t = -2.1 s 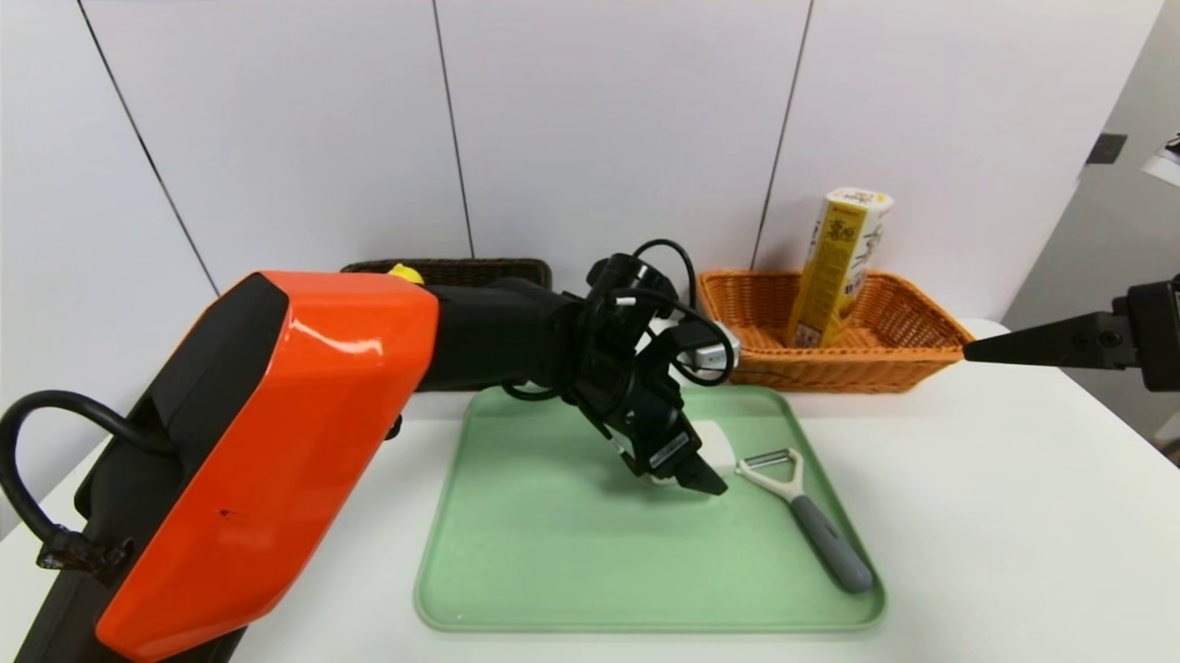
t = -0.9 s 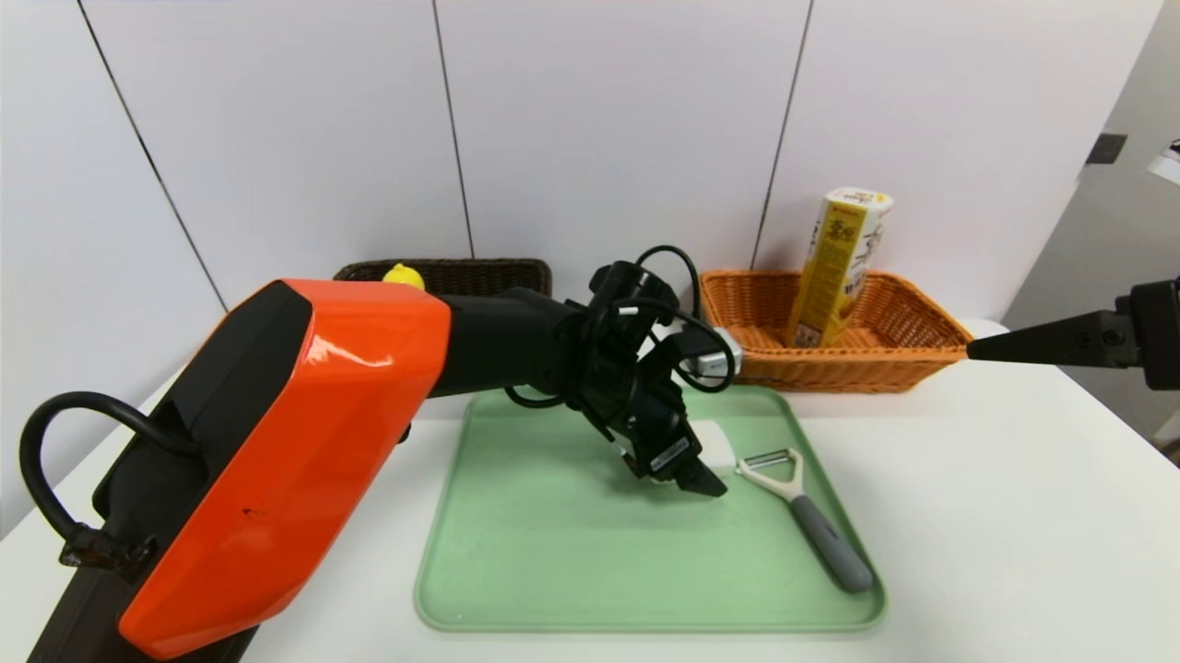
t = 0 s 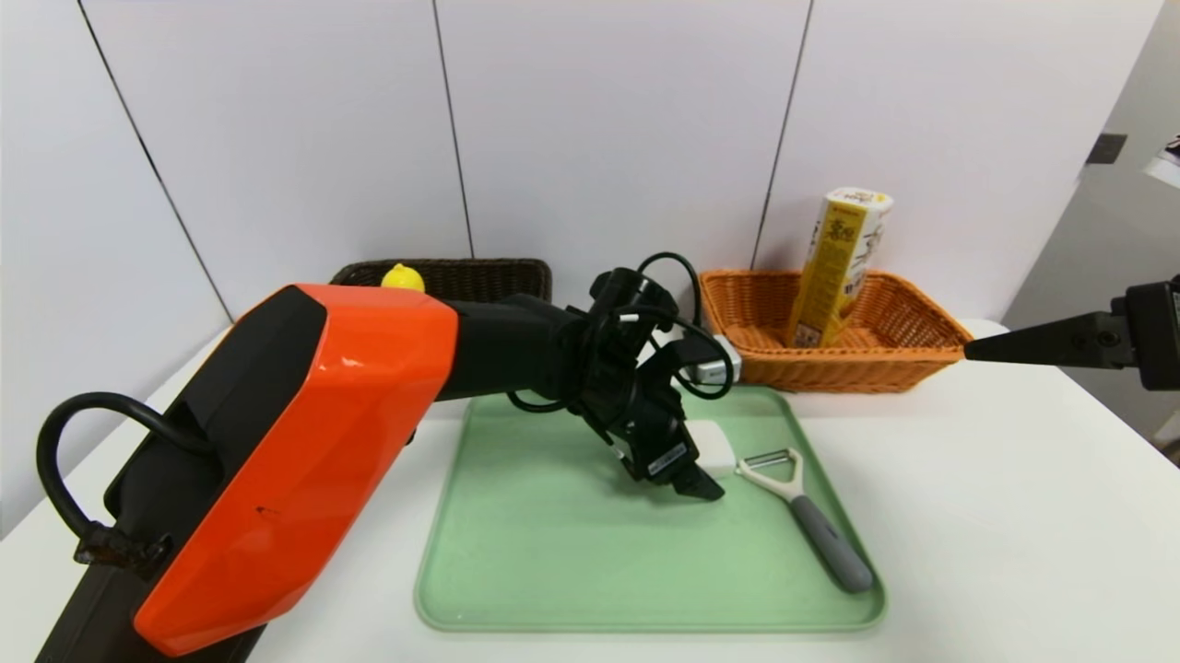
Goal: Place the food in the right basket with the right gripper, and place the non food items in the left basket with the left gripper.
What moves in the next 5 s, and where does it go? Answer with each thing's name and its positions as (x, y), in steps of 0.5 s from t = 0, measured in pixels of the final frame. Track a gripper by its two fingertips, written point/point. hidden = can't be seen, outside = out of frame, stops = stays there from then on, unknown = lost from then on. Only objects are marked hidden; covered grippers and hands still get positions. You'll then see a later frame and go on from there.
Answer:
white soap bar: (695, 451) (697, 451) (670, 373) (568, 270) (499, 268) (490, 300) (484, 327) (479, 337) (479, 337) (479, 337) hidden
left gripper: (723, 495)/(669, 442) (714, 480)/(678, 445) (686, 400)/(651, 368) (593, 284)/(557, 257) (526, 274)/(489, 253) (515, 308)/(476, 288) (520, 326)/(469, 299) (498, 294)/(448, 268) (579, 261)/(531, 239) (703, 319)/(646, 299) (798, 424)/(732, 402)

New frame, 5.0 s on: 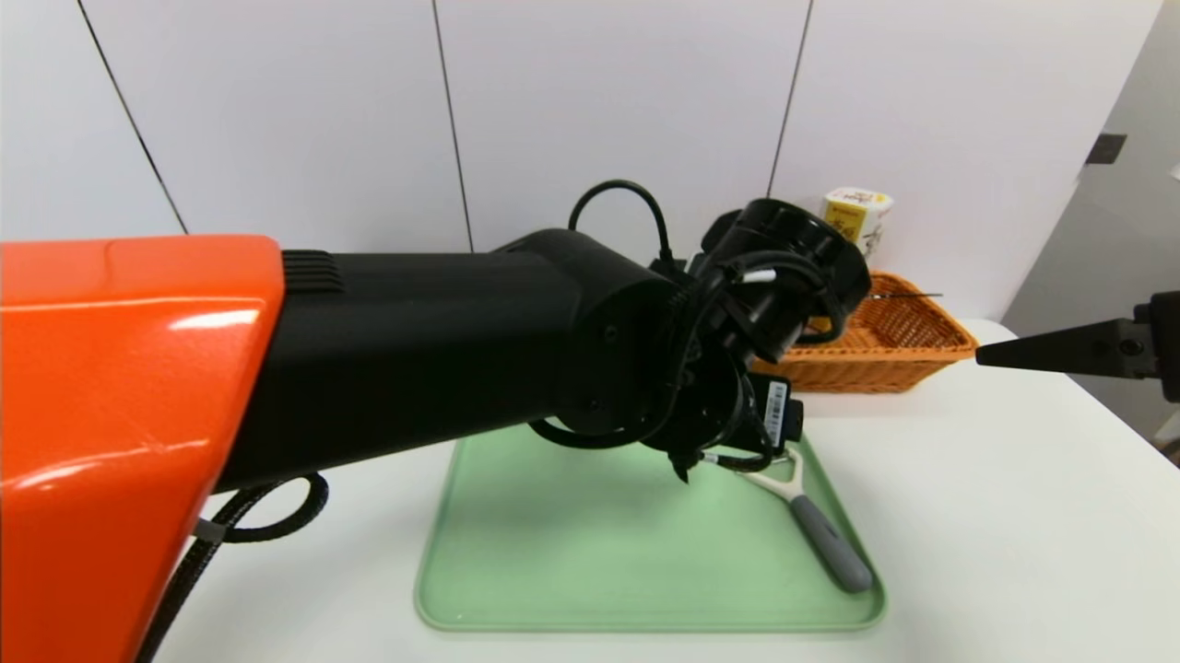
left gripper: (798, 424)/(732, 402) (835, 511)/(770, 497) (852, 545)/(785, 541) (854, 544)/(792, 551) (855, 543)/(796, 558) (849, 541)/(796, 558) (839, 540)/(803, 555) (825, 533)/(797, 544) (808, 521)/(779, 530) (793, 506)/(760, 512) (783, 478)/(737, 474)
right gripper: (975, 363)/(975, 348) (981, 376)/(981, 363) (983, 381)/(983, 368) (985, 388)/(985, 375) (986, 392)/(986, 379) (986, 391)/(986, 378) (985, 387)/(985, 374) (983, 383)/(983, 370) stops

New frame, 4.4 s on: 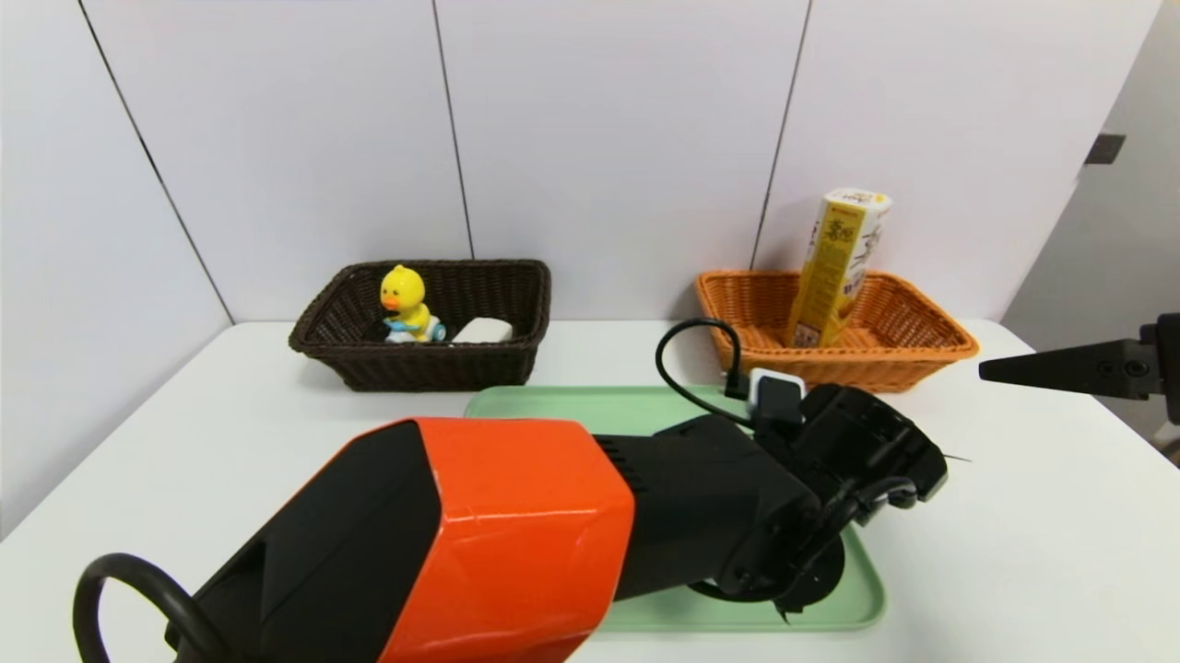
grey-handled peeler: hidden hidden hidden (702, 484) (702, 484) (702, 484) hidden hidden hidden (693, 449) (628, 374)
left gripper: (795, 512)/(765, 519) (785, 484)/(741, 481) (775, 455)/(718, 443) (764, 440)/(696, 419) (751, 475)/(680, 452) (740, 504)/(667, 481) (734, 510)/(664, 492) (715, 507)/(678, 495) (708, 493)/(677, 482) (704, 475)/(673, 464) (637, 391)/(607, 378)

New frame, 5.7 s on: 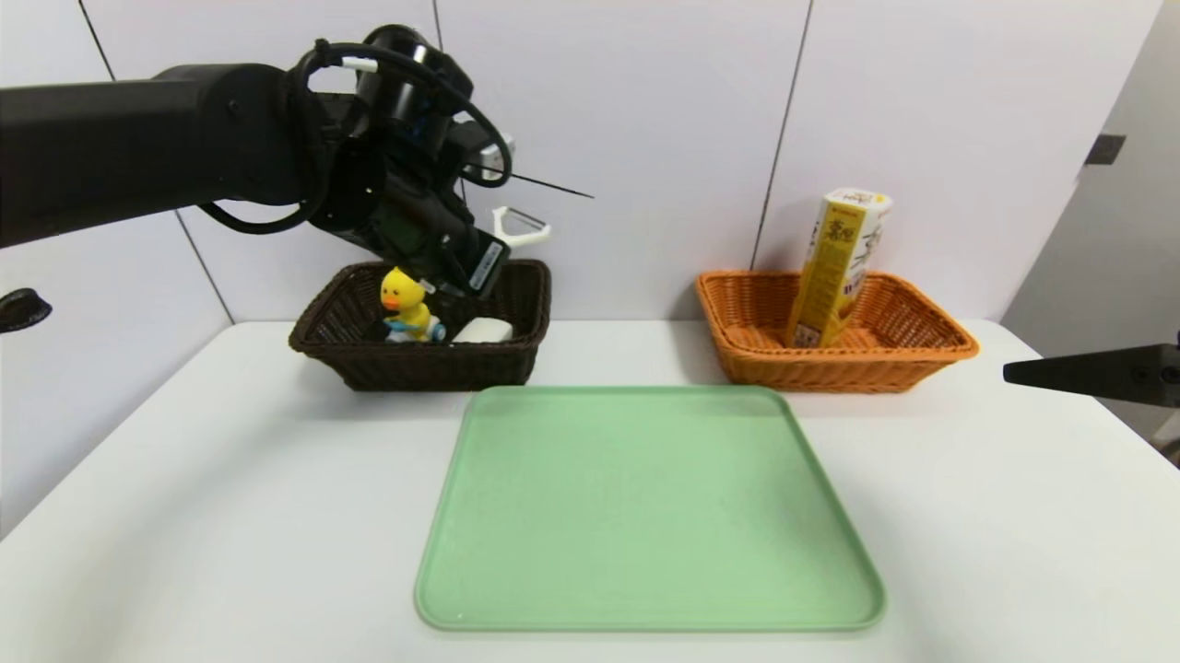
grey-handled peeler: (485, 258) (476, 279) (479, 331) stops
left gripper: (489, 273)/(463, 258) (476, 296)/(452, 278) (474, 341)/(450, 324) (432, 316)/(412, 301) (391, 292)/(375, 278) (295, 371)/(286, 360) (127, 554)/(125, 540) (30, 655)/(25, 648) outside outside outside
right gripper: (1005, 379)/(1005, 367) (1006, 379)/(1006, 367) (1009, 378)/(1009, 363) (1046, 364)/(1046, 349) (1084, 351)/(1084, 335) outside outside outside outside outside outside

